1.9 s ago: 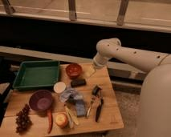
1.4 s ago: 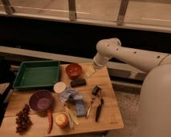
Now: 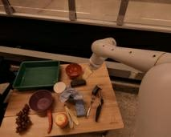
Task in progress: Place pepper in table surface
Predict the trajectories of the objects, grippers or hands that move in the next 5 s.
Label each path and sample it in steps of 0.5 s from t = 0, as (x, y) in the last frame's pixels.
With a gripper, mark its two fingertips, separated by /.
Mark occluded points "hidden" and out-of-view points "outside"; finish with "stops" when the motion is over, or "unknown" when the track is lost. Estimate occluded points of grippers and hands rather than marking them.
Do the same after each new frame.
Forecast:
robot's right gripper: (87, 77)/(97, 67) (71, 79)/(80, 67) (55, 85)/(66, 71) (54, 86)/(64, 71) (46, 94)/(55, 77) (37, 103)/(44, 85) (34, 112)/(40, 92) (34, 112)/(40, 92) (41, 119)/(48, 100) (46, 120)/(54, 101) (45, 124)/(54, 105)

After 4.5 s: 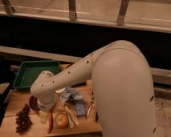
red chili pepper: (50, 121) (50, 121) (50, 121) (50, 121) (50, 121) (50, 121) (50, 119) (49, 115) (47, 105) (53, 91) (67, 78)
robot's right gripper: (46, 120)/(54, 101) (45, 124)/(54, 105) (44, 125)/(53, 107) (42, 125)/(53, 107) (44, 125)/(55, 108) (48, 121)/(53, 113) (49, 119)/(52, 115) (48, 114)/(50, 110) (46, 106)/(47, 102) (52, 90)/(54, 87) (65, 77)/(67, 74)

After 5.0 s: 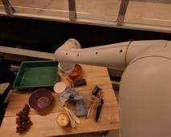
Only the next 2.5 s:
red chili pepper: (67, 78) (75, 77) (82, 73) (89, 68) (91, 69) (92, 71)
robot's right gripper: (65, 77)/(67, 74) (74, 75)/(76, 72) (77, 73)/(80, 70) (88, 65)/(91, 64) (96, 69)/(99, 68) (91, 69)/(101, 69)

